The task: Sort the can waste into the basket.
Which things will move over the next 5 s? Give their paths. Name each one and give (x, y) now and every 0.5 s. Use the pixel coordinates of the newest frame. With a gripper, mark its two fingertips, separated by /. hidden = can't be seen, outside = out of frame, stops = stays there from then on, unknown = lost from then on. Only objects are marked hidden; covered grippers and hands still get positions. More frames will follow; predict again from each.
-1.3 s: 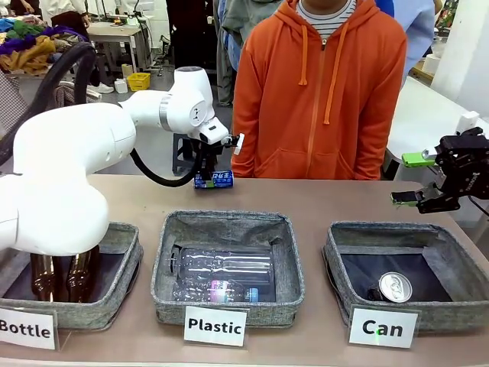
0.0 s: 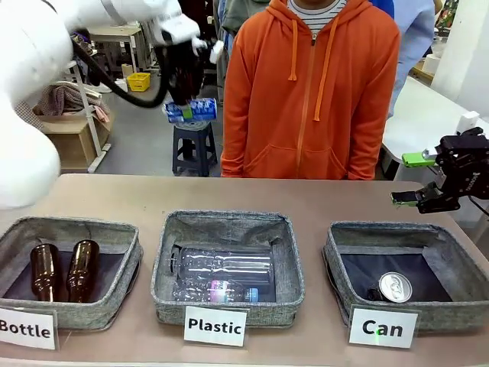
blue drink can: (190, 111) (164, 106) (162, 146) (154, 165) (145, 184) (218, 190) (345, 186) (375, 188) (405, 191) (401, 223) (396, 255)
crushed black can: (390, 289) (390, 289) (390, 289) (390, 289) (390, 289) (390, 289) (390, 289) (390, 289) (390, 289) (383, 288) (377, 288)
robot's left gripper: (190, 117)/(193, 111) (159, 114)/(167, 111) (159, 150)/(167, 143) (144, 204)/(153, 188) (138, 201)/(150, 187) (156, 199)/(166, 185) (336, 195)/(345, 182) (409, 213)/(413, 203) (400, 198)/(402, 187) (399, 204)/(403, 186) (392, 200)/(398, 175)
robot's right gripper: (394, 197)/(404, 160) (394, 197)/(404, 160) (394, 197)/(404, 160) (394, 197)/(404, 160) (394, 197)/(404, 160) (404, 202)/(409, 167) outside outside outside stops

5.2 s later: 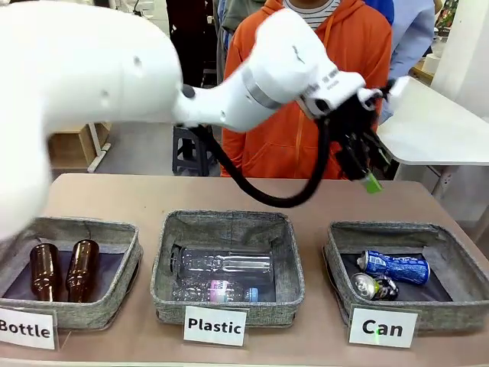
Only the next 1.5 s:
robot's left gripper: (378, 189)/(386, 165) (263, 143)/(276, 128) (136, 142)/(147, 143) (95, 148)/(106, 159)
robot's right gripper: outside (438, 185)/(426, 160) (335, 159)/(333, 130) (328, 162)/(328, 133)

